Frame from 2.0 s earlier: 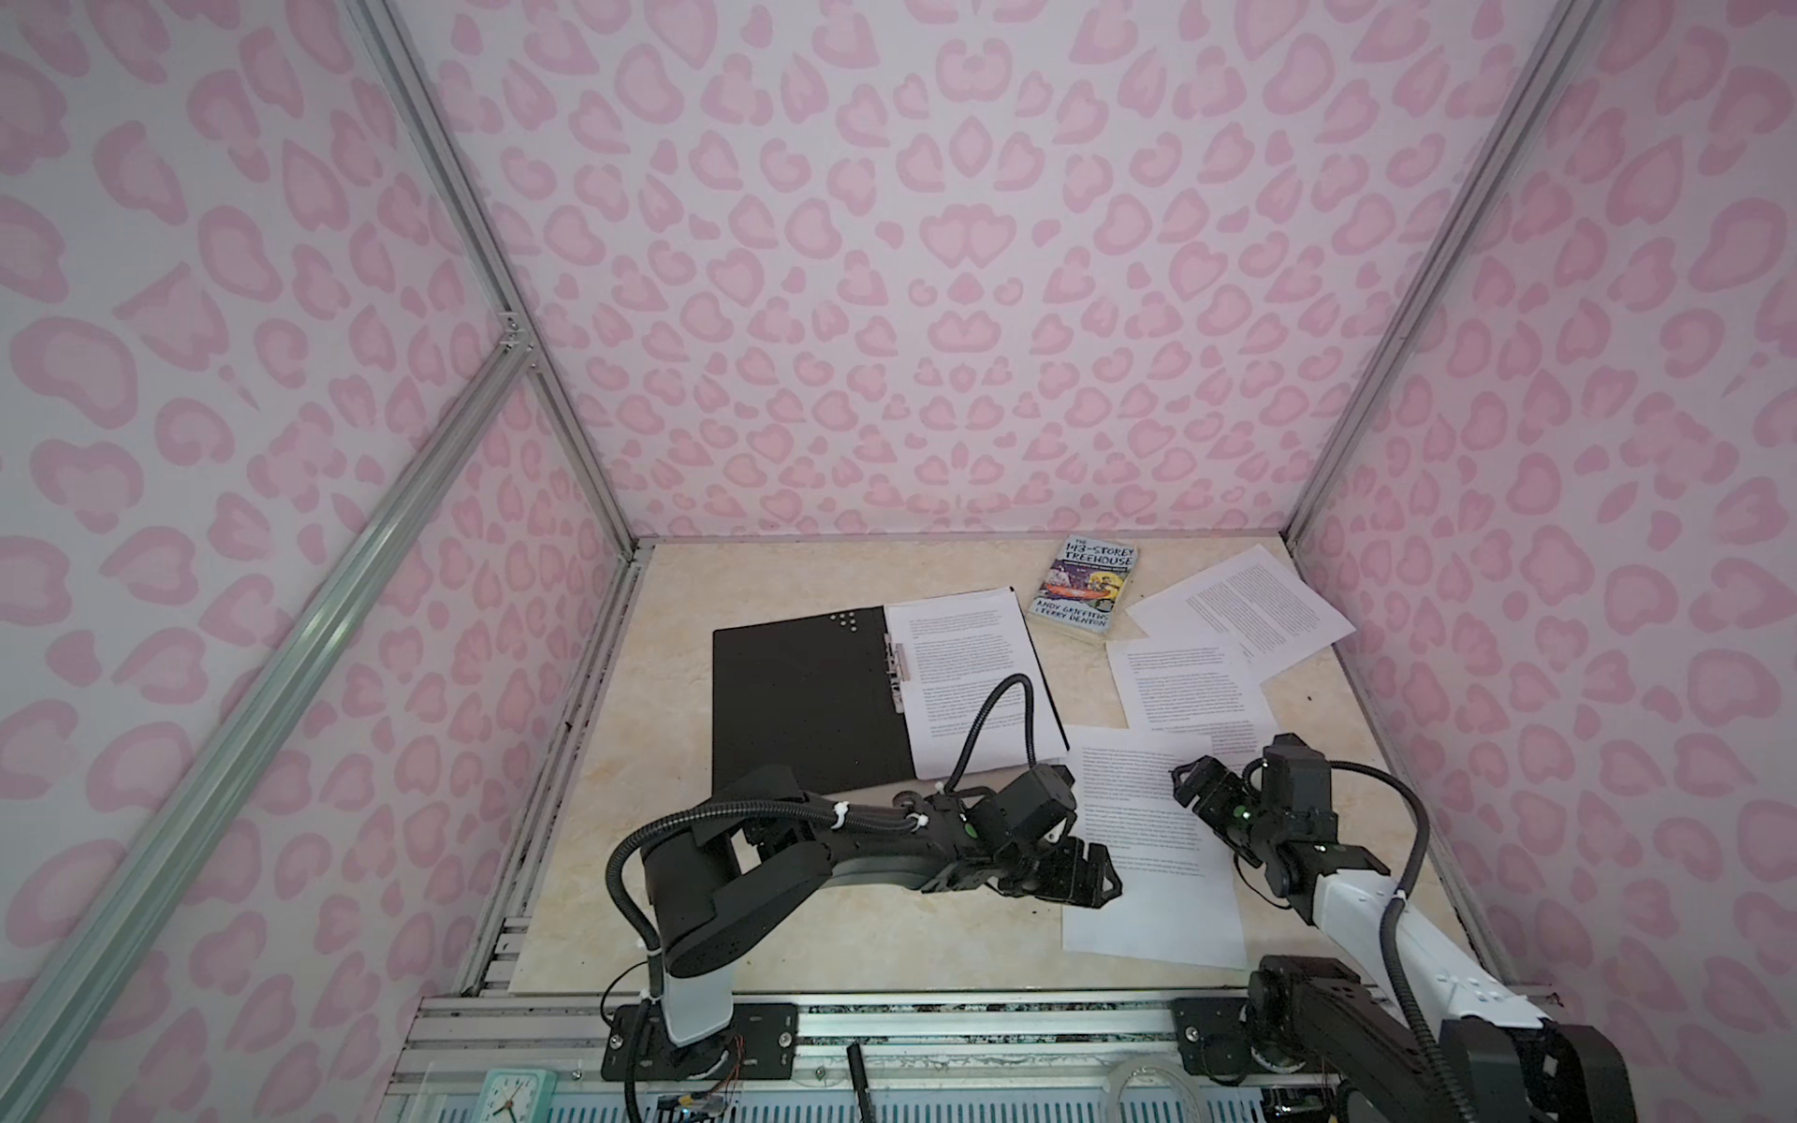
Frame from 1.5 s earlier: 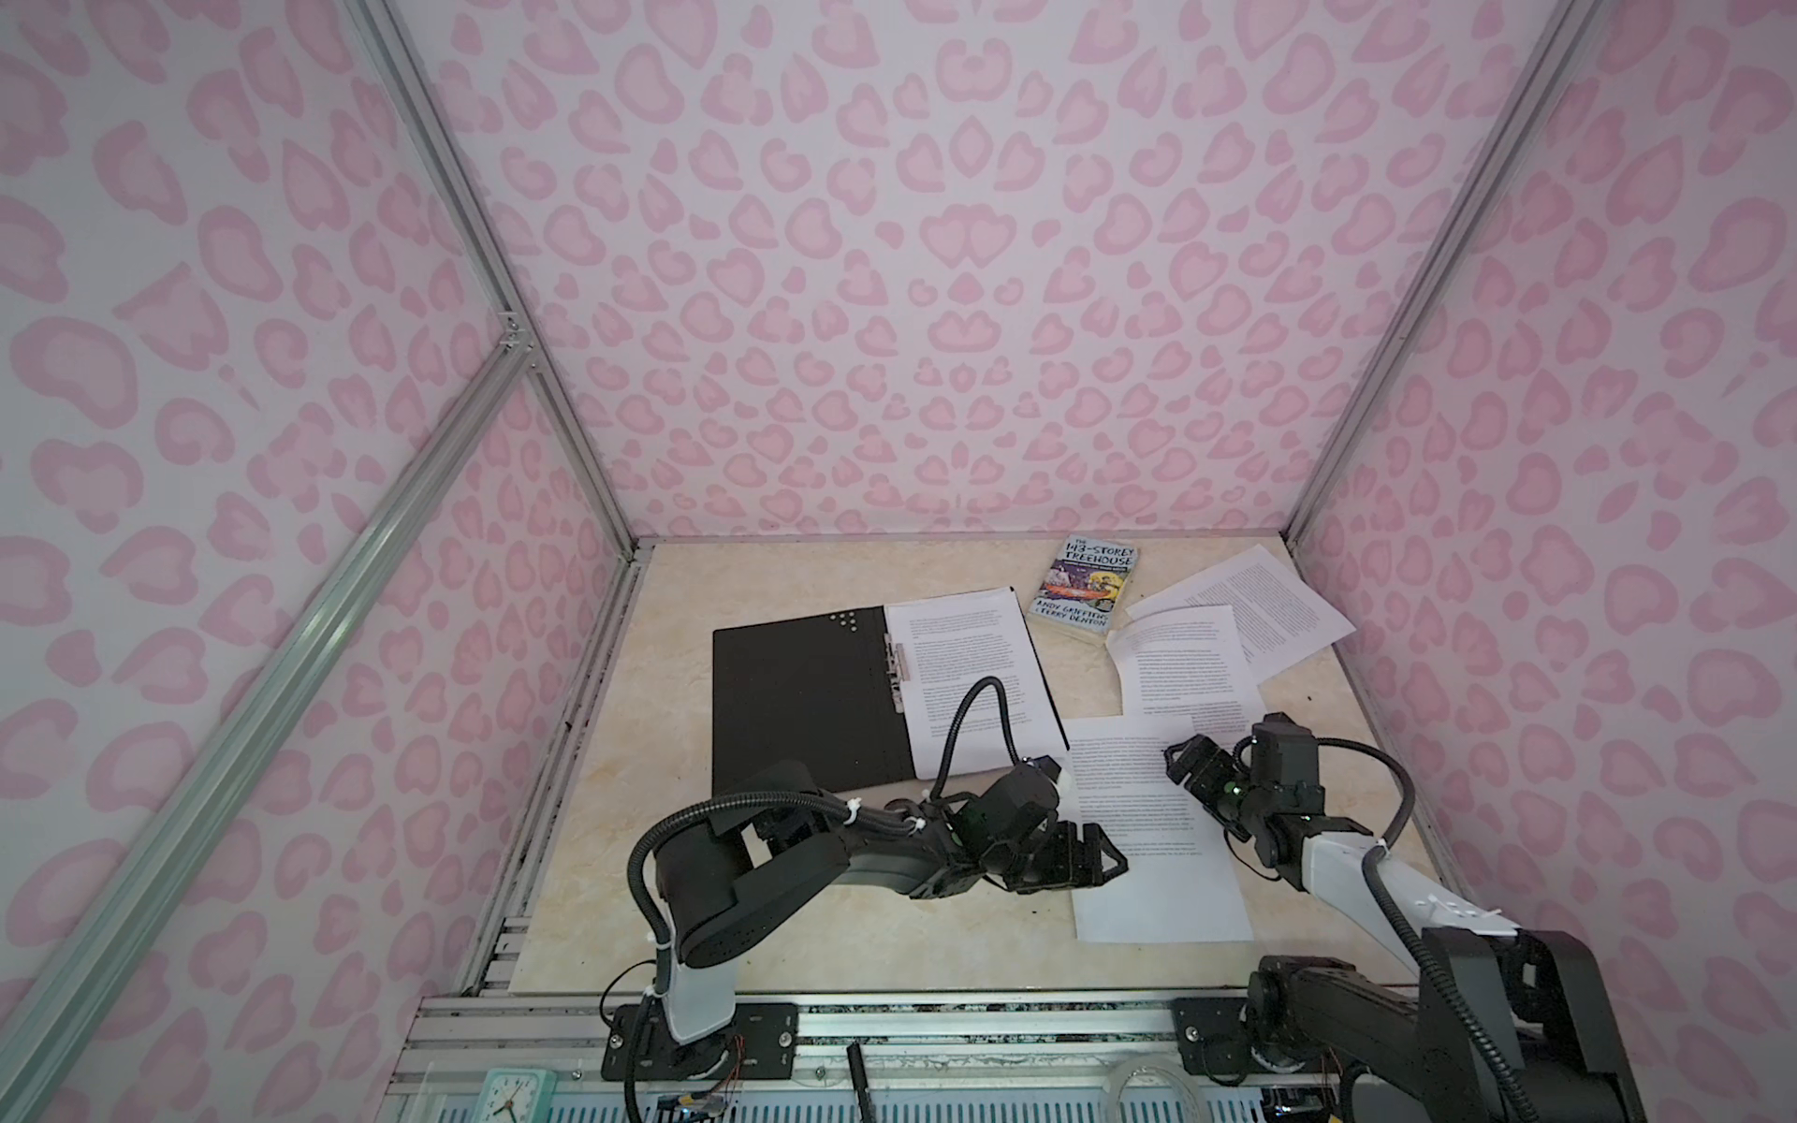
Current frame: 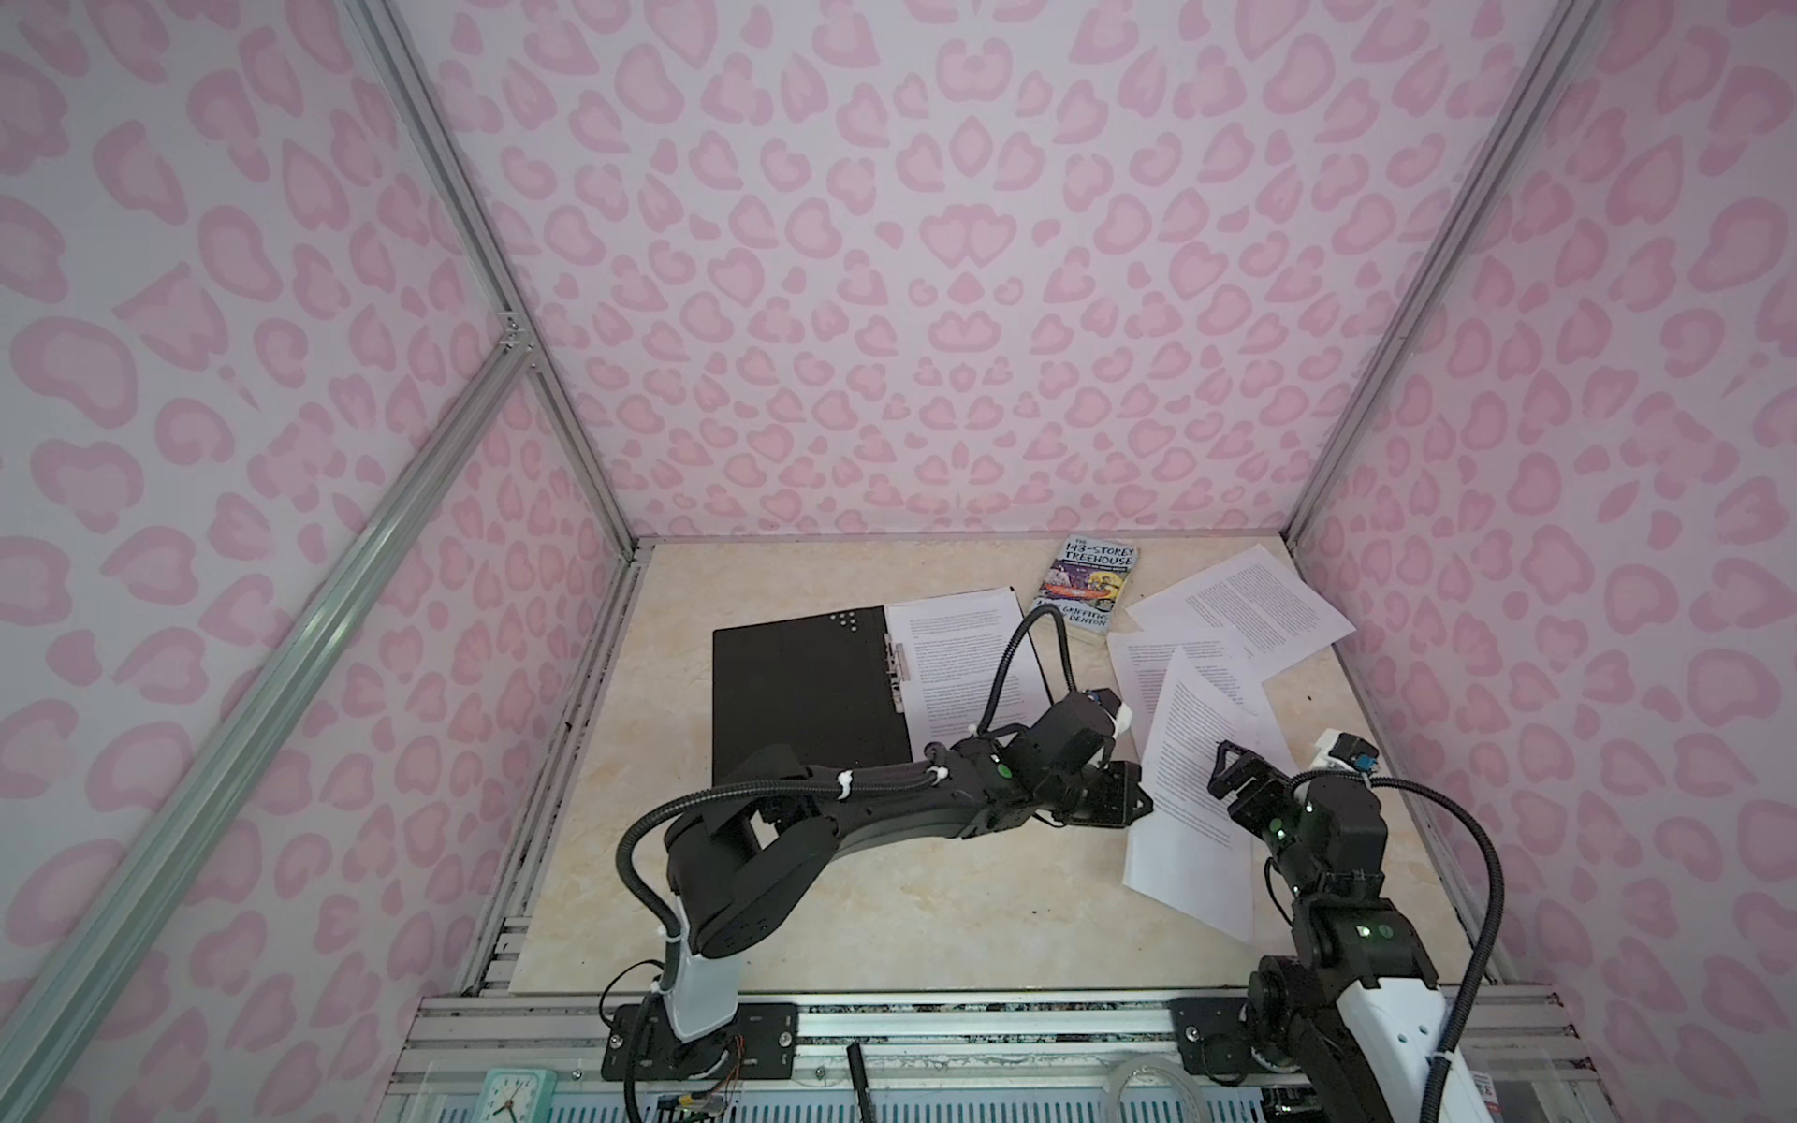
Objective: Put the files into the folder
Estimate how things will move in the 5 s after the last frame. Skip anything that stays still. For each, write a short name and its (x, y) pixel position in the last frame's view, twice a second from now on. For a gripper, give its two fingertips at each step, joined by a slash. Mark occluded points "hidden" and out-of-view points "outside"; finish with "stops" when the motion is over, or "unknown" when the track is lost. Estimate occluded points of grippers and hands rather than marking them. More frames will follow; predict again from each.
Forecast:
printed white paper sheet: (1207, 795) (1035, 749) (918, 719) (908, 719) (896, 719) (896, 717) (896, 716) (898, 713) (935, 688) (962, 682) (981, 678)
robot's left gripper: (1154, 807)/(1156, 807) (974, 773)/(975, 773) (869, 751)/(871, 749) (857, 757)/(858, 756) (846, 762)/(848, 761) (847, 762)/(849, 761) (850, 764)/(852, 763) (851, 761)/(854, 760) (834, 739)/(882, 718) (842, 713)/(892, 721) (847, 716)/(897, 723)
robot's right gripper: (1223, 746)/(1280, 787) (1167, 750)/(1223, 772) (1070, 719)/(1129, 722) (968, 682)/(1016, 679) (933, 688)/(977, 685) (919, 689)/(950, 688) (917, 699)/(935, 701) (924, 701)/(925, 701) (961, 672)/(962, 673) (1018, 661)/(1019, 662) (1004, 662)/(1005, 662)

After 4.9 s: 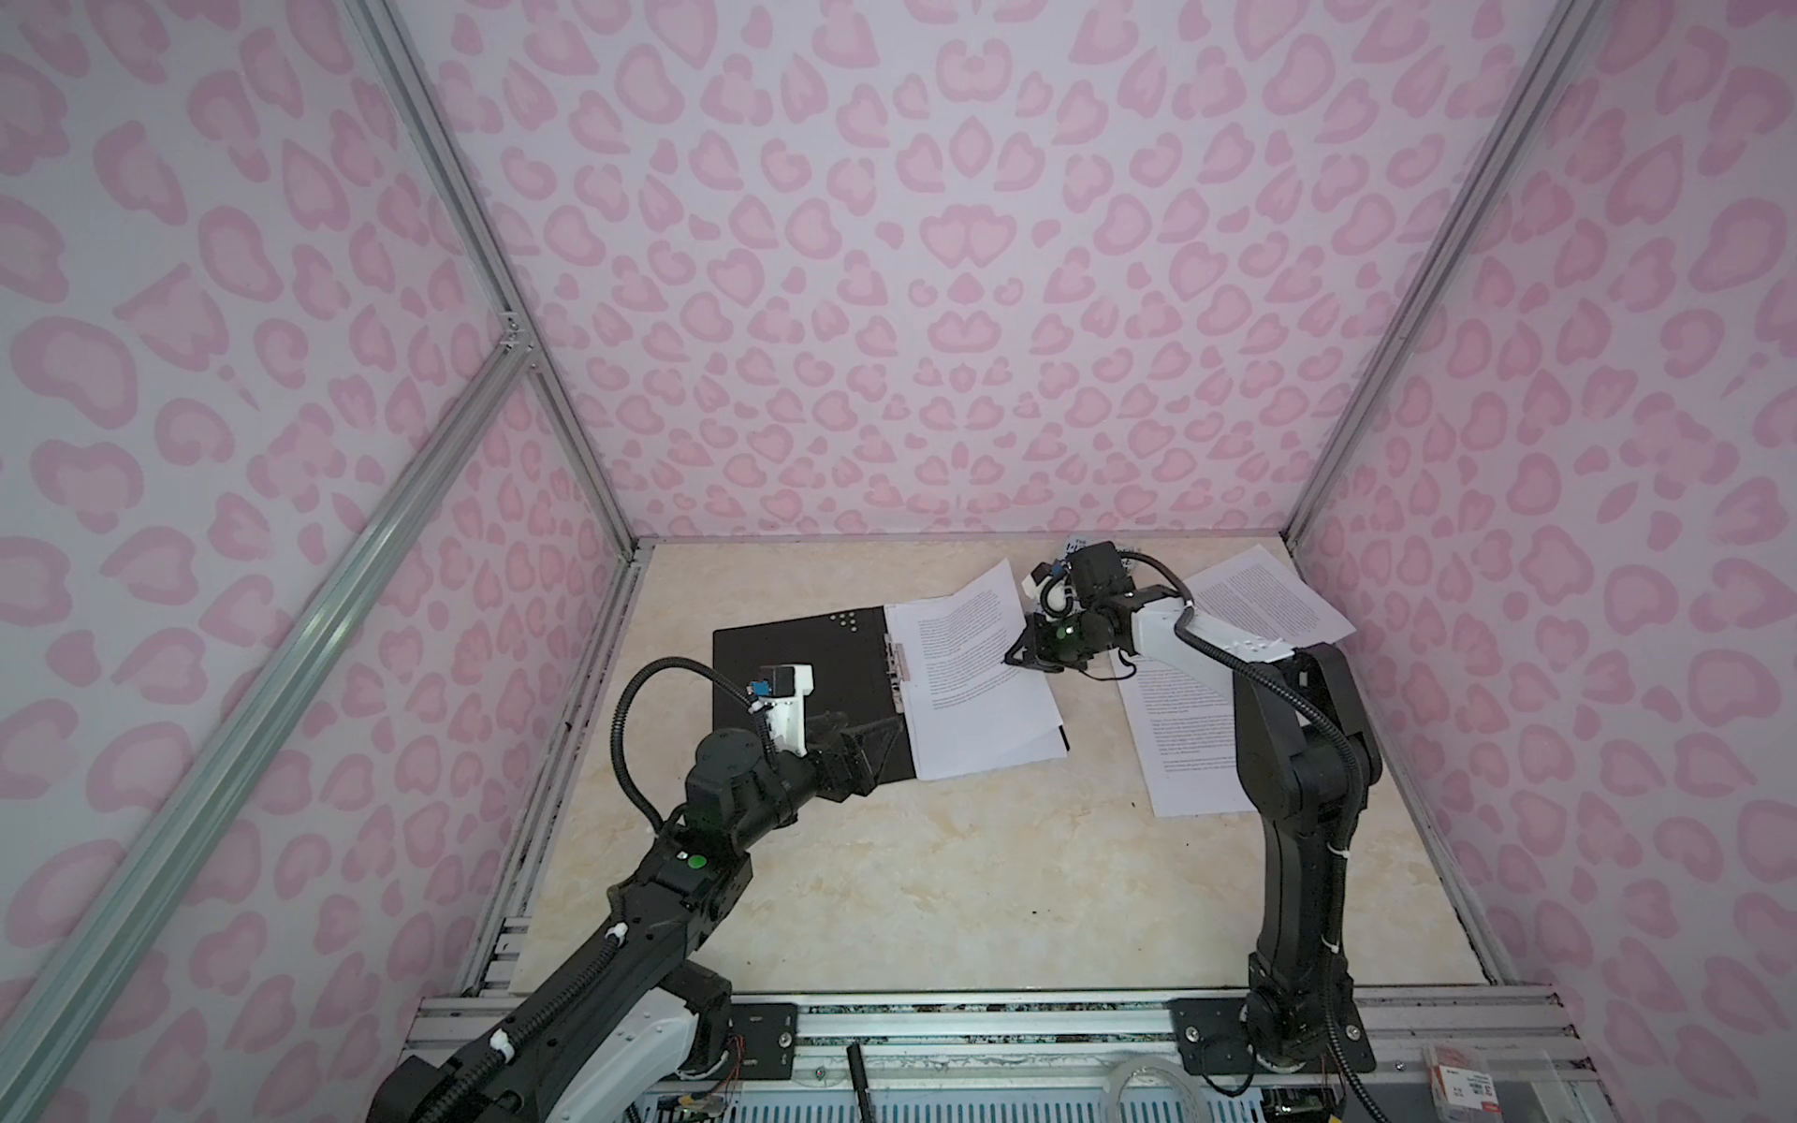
printed white paper sheet: (1202, 719) (1202, 719) (1202, 719) (1202, 719) (1202, 719) (1202, 719) (1186, 741) (1184, 766) stops
robot's left gripper: (846, 716)/(896, 723) (848, 716)/(898, 722) (849, 716)/(898, 723) (849, 716)/(898, 723) (843, 712)/(895, 719) (834, 703)/(887, 700) (844, 711)/(896, 709) (884, 732)/(933, 742) (965, 808)/(1013, 825) (1015, 812)/(1069, 825) (1070, 799)/(1124, 802)
robot's right gripper: (1005, 658)/(1007, 659) (998, 662)/(1000, 662) (993, 665)/(995, 665) (987, 666)/(1000, 669) (1054, 649)/(1100, 658) (1147, 696)/(1204, 729) (1130, 727)/(1186, 760) (1148, 756)/(1200, 794) (1125, 717)/(1174, 748) (1158, 726)/(1207, 766) (1157, 724)/(1202, 766)

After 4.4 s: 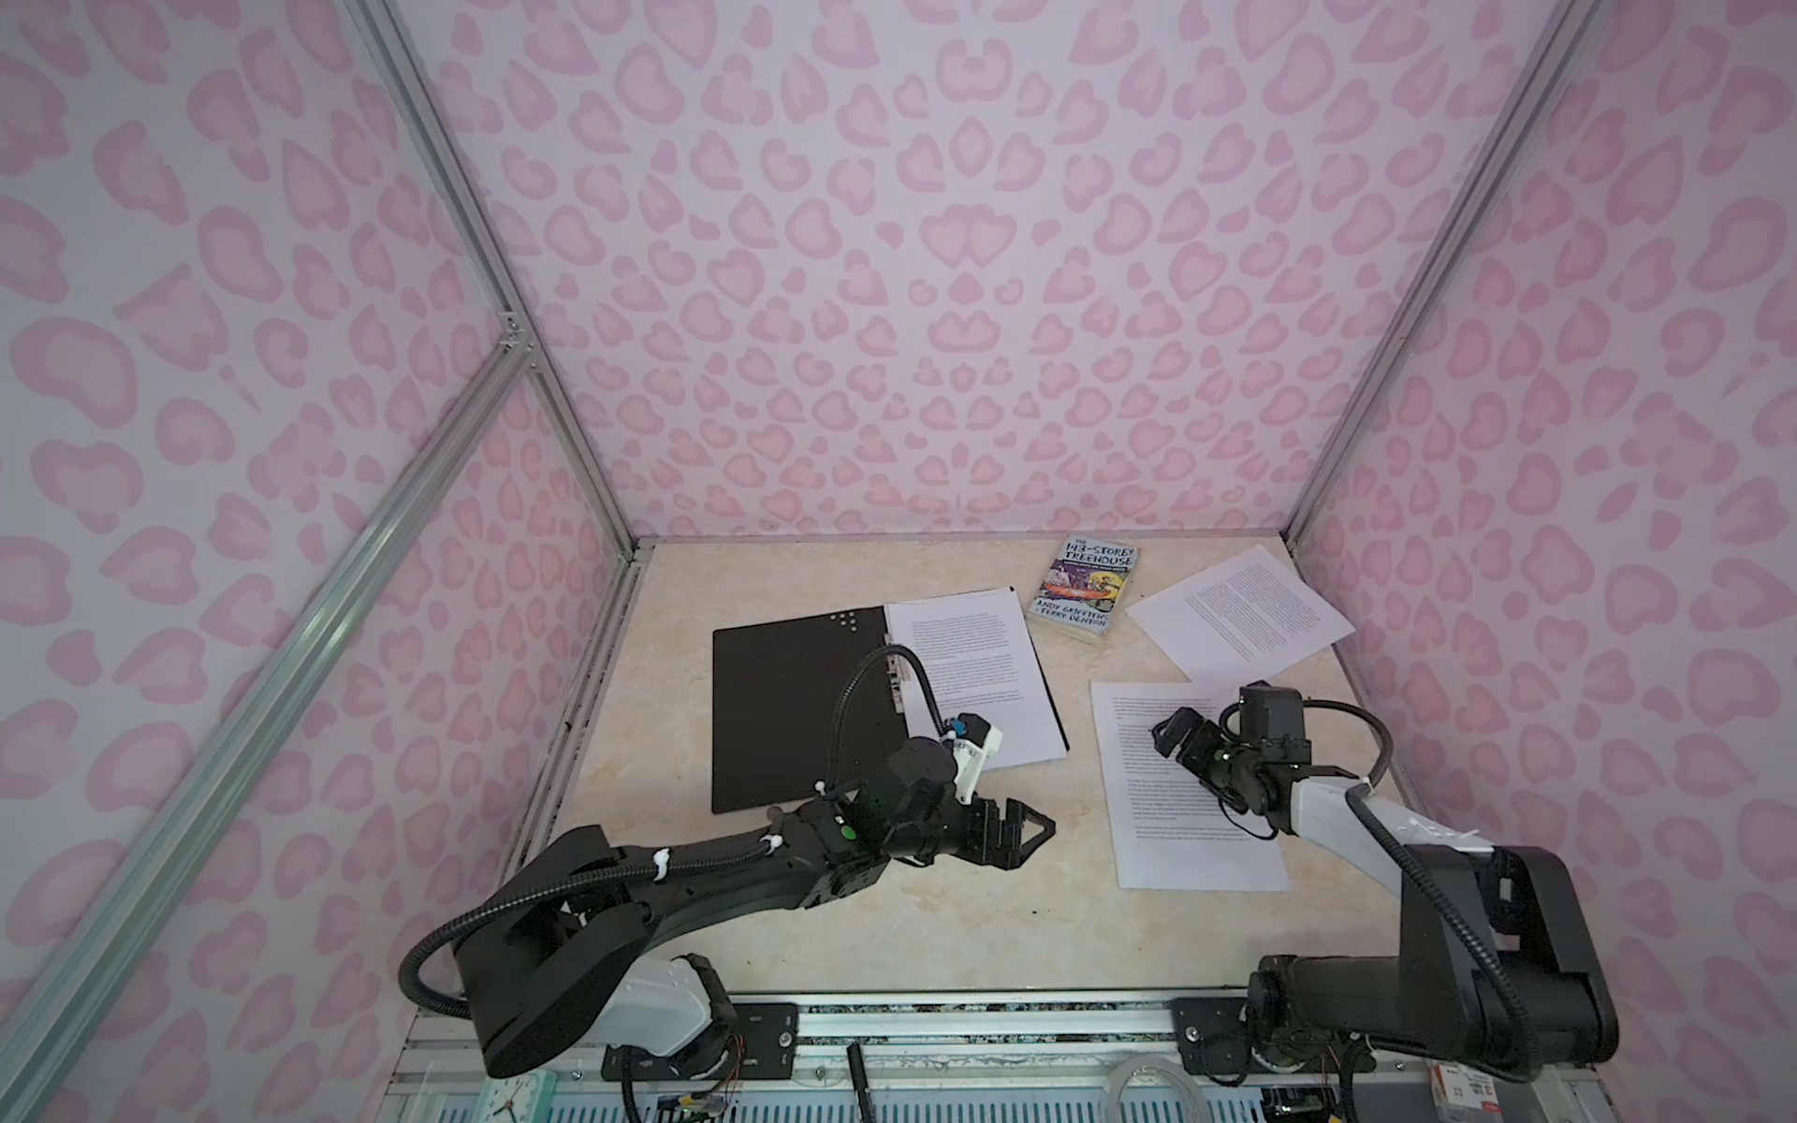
printed white paper sheet: (1182, 783) (1179, 775) (1175, 770) (1172, 769) (1171, 768) (1178, 768) (1188, 763) (1171, 733) (1104, 697) (967, 703) (908, 712)
robot's left gripper: (1001, 815)/(1053, 829) (1063, 800)/(1117, 805) (1098, 787)/(1149, 782) (1107, 782)/(1151, 771) (1118, 779)/(1148, 766) (1130, 773)/(1131, 772) (1156, 760)/(1157, 760) (1159, 737)/(1160, 738) (1105, 704)/(1108, 704) (935, 701)/(937, 701) (866, 725)/(868, 723)
robot's right gripper: (1157, 736)/(1208, 775) (1158, 724)/(1202, 766) (1155, 721)/(1197, 763) (1151, 718)/(1192, 760) (1150, 717)/(1190, 760) (1150, 718)/(1189, 761) (1168, 721)/(1211, 762) (1190, 719)/(1237, 758) (1191, 717)/(1239, 753) (1143, 716)/(1195, 739) (1058, 722)/(1111, 722)

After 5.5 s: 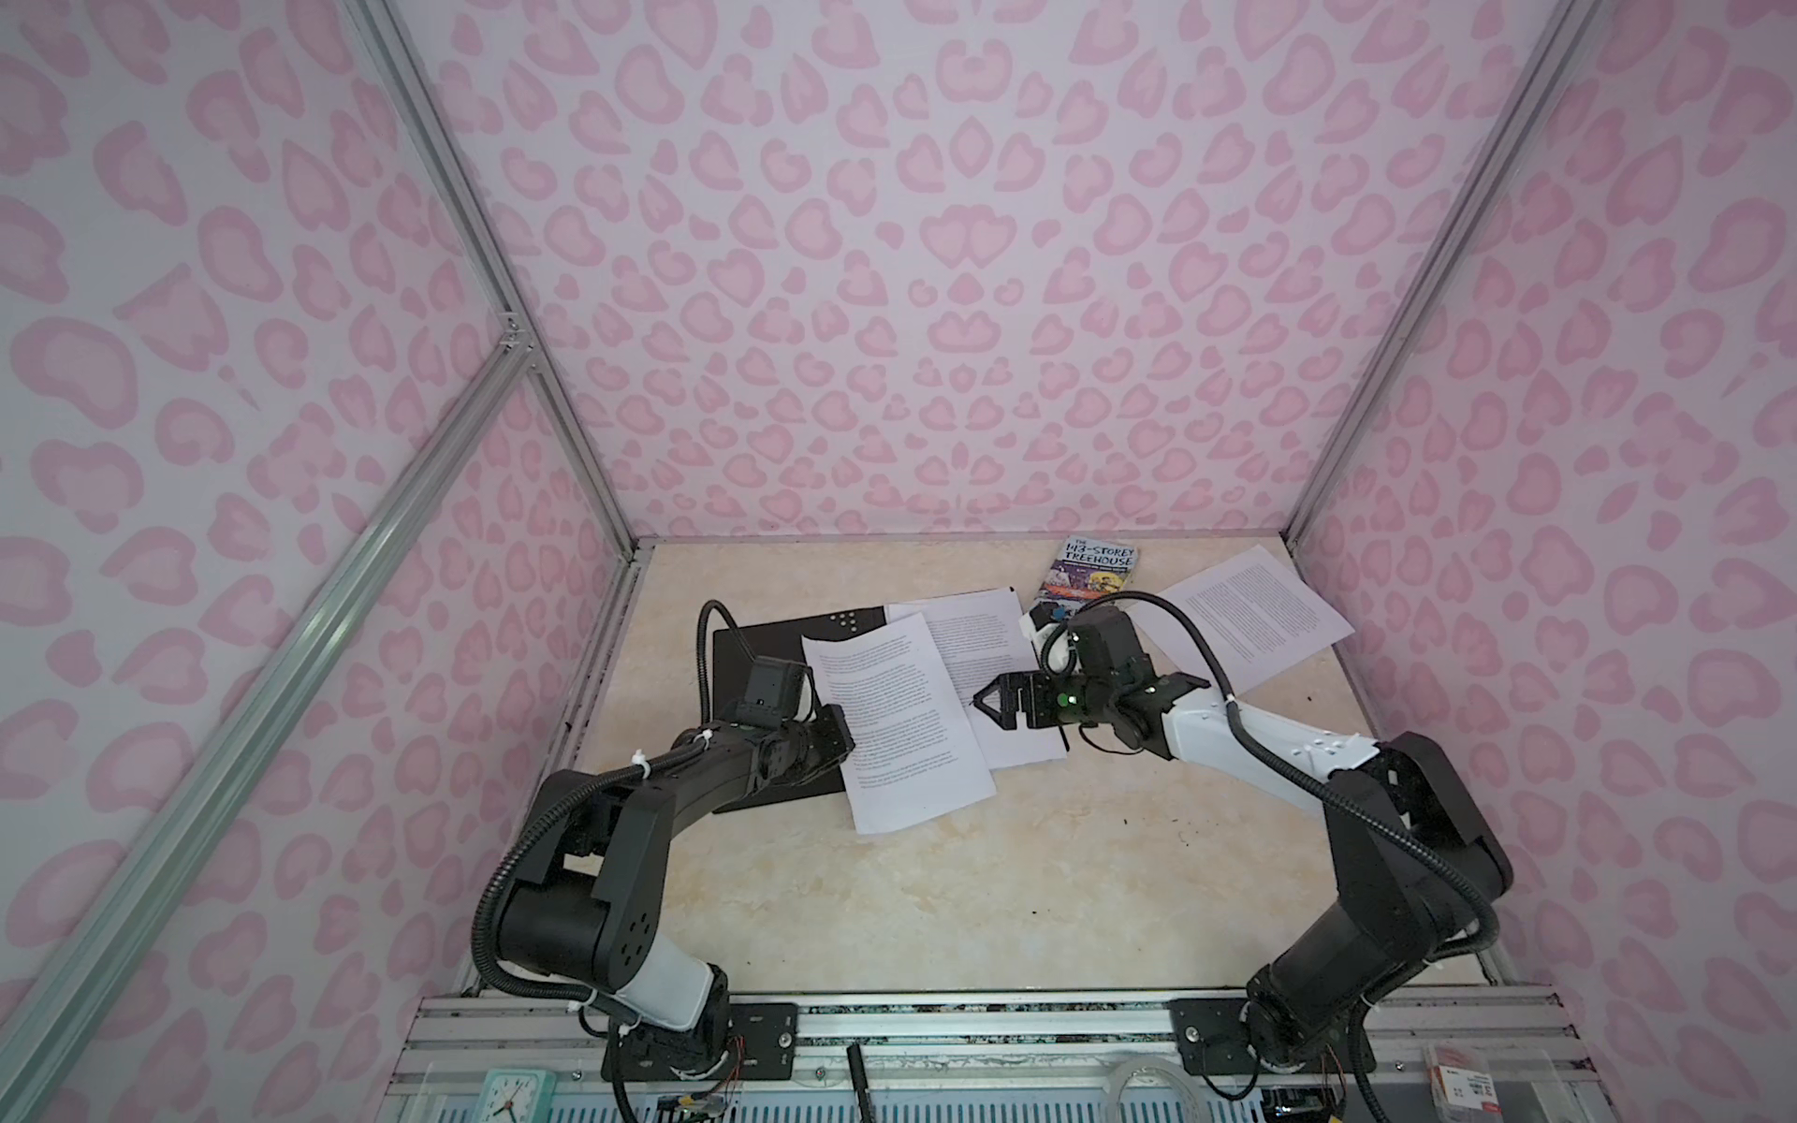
printed white paper sheet: (901, 724) (901, 726) (901, 729) (902, 728) (904, 724) (946, 700) (994, 677) (984, 675) stops
robot's left gripper: (852, 743)/(854, 742) (848, 751)/(849, 750) (850, 754)/(852, 753) (856, 754)/(857, 753) (851, 755)/(872, 742) (843, 718)/(893, 712) (849, 709)/(899, 717) (865, 711)/(913, 720) stops
robot's right gripper: (976, 700)/(1026, 695) (928, 708)/(976, 703) (922, 732)/(953, 729) (920, 734)/(937, 734) (933, 723)/(934, 723) (986, 684)/(988, 684) (1016, 673)/(1018, 673) (1006, 670)/(1008, 670) (1001, 668)/(1002, 668) stops

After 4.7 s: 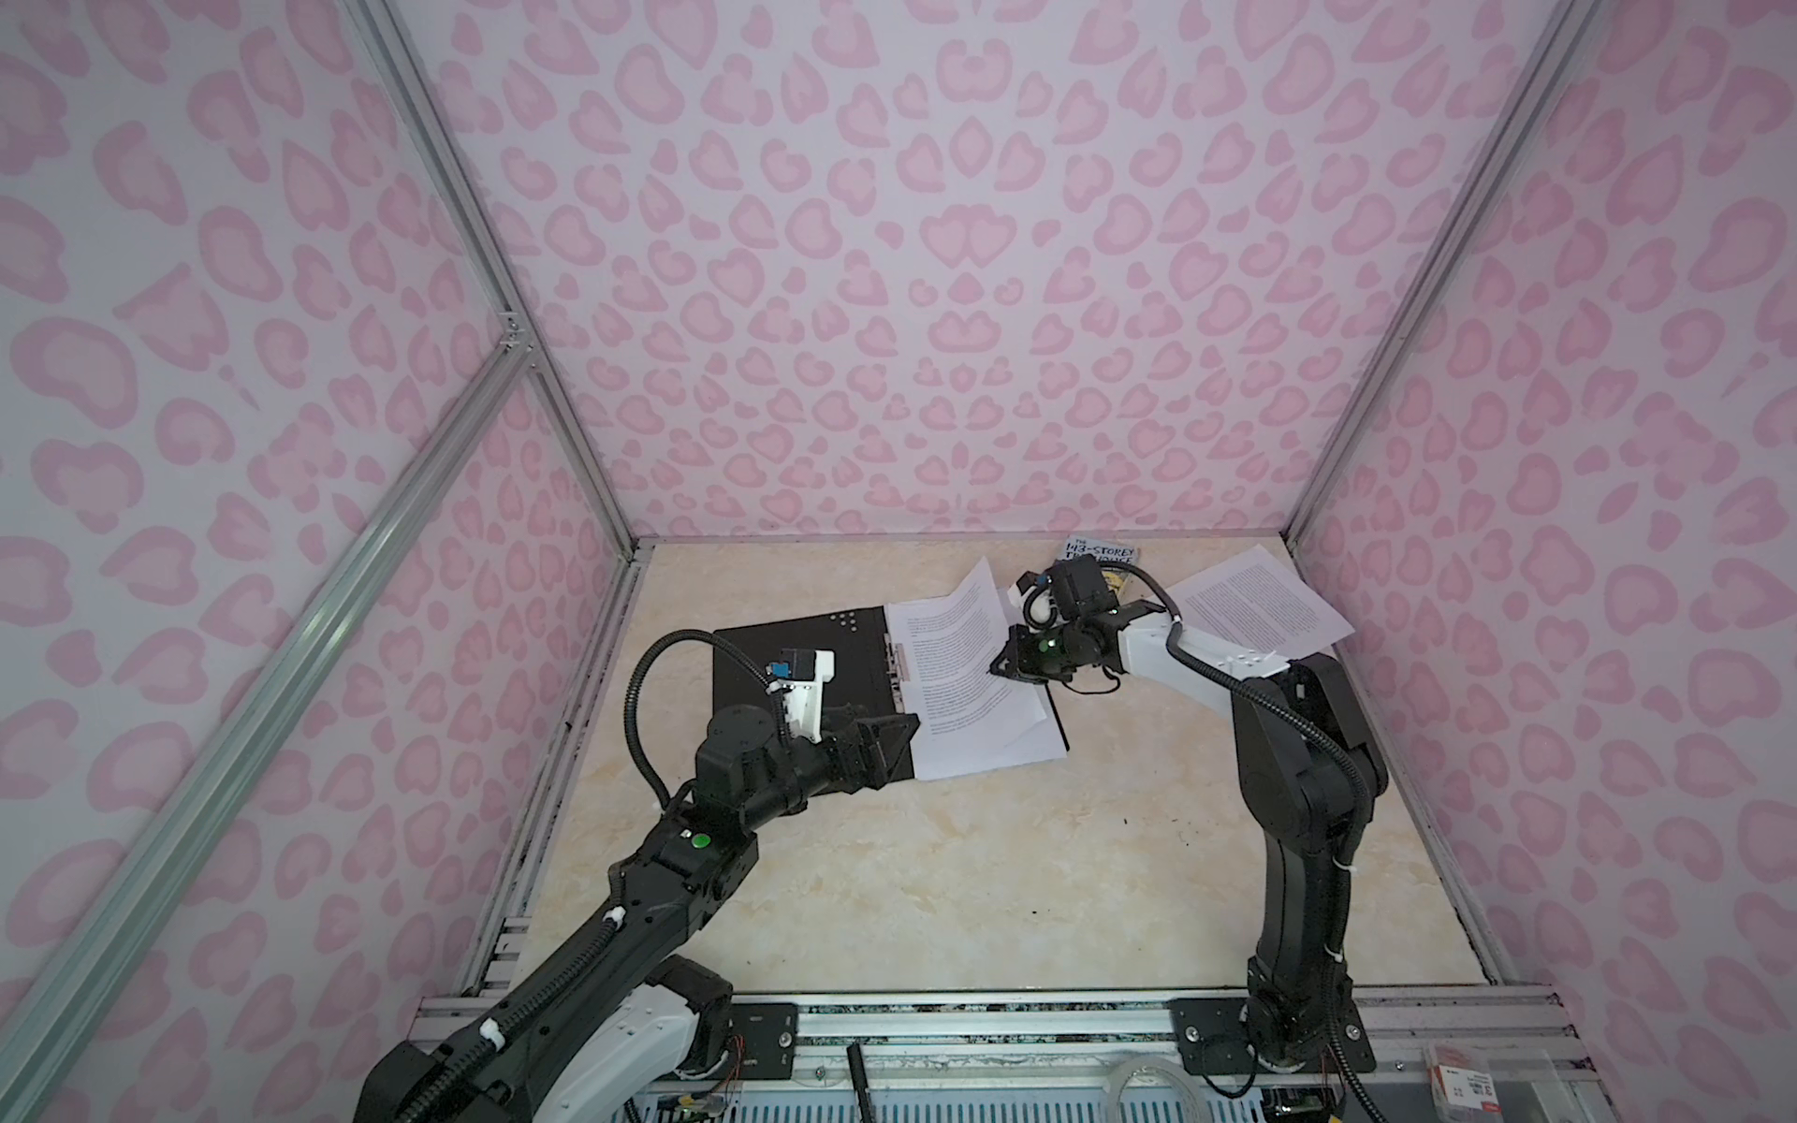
printed white paper sheet: (1238, 620) (1238, 620) (1238, 620) (1238, 620) (1238, 620) (1236, 620) (1227, 663) (1212, 735) (1207, 755) (1202, 762) (1181, 792)
robot's left gripper: (868, 711)/(916, 720) (868, 711)/(917, 720) (868, 710)/(916, 720) (868, 710)/(917, 720) (868, 710)/(917, 720) (869, 711)/(917, 720) (865, 707)/(914, 717) (865, 710)/(914, 719) (887, 718)/(933, 728) (913, 729)/(958, 735) (937, 740)/(983, 748)
robot's right gripper: (992, 668)/(994, 668) (987, 672)/(1000, 674) (995, 674)/(1030, 680) (1097, 630)/(1154, 652) (1159, 585)/(1209, 619) (1146, 586)/(1189, 622) (1147, 628)/(1184, 670) (1132, 736)/(1170, 780) (1169, 675)/(1214, 716) (1138, 695)/(1182, 732) (1105, 747)/(1147, 783)

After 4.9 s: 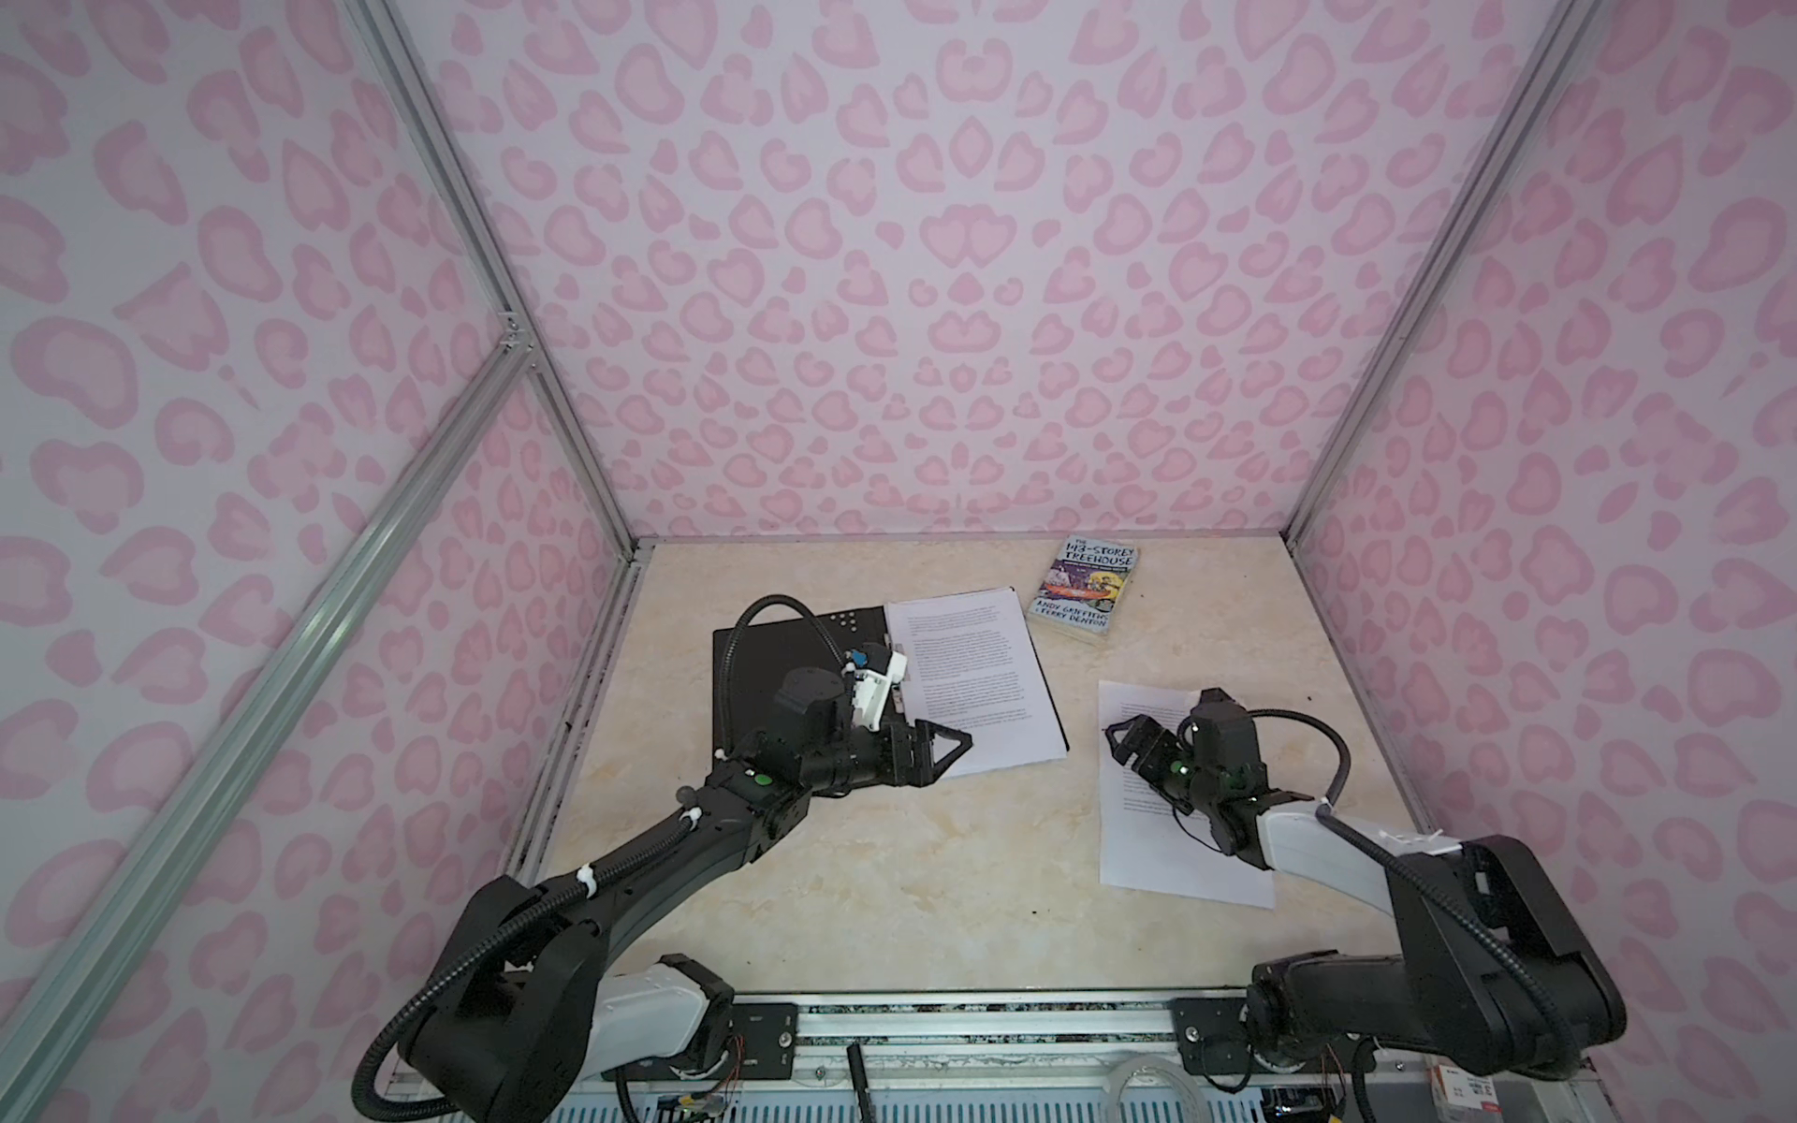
printed white paper sheet: (1182, 789) (1179, 803) (1173, 812) (1168, 812) (1167, 806) (1165, 803) (1162, 788) (1077, 751) (958, 731) (912, 740) (910, 741)
robot's left gripper: (926, 736)/(971, 742) (1013, 787)/(1063, 800) (1081, 821)/(1140, 823) (1093, 821)/(1148, 816) (1093, 817)/(1142, 804) (1104, 808)/(1134, 797) (1125, 792)/(1127, 791) (1059, 752)/(1061, 752) (918, 716)/(919, 715) (858, 767)/(860, 766) (853, 761)/(855, 760)
robot's right gripper: (1110, 734)/(1152, 769) (1186, 724)/(1232, 770) (1204, 752)/(1248, 803) (1199, 761)/(1241, 812) (1192, 750)/(1230, 798) (1189, 748)/(1226, 798) (1189, 751)/(1227, 800) (1162, 730)/(1210, 753) (1073, 742)/(1124, 740) (1049, 750)/(1101, 749) (972, 728)/(1019, 718)

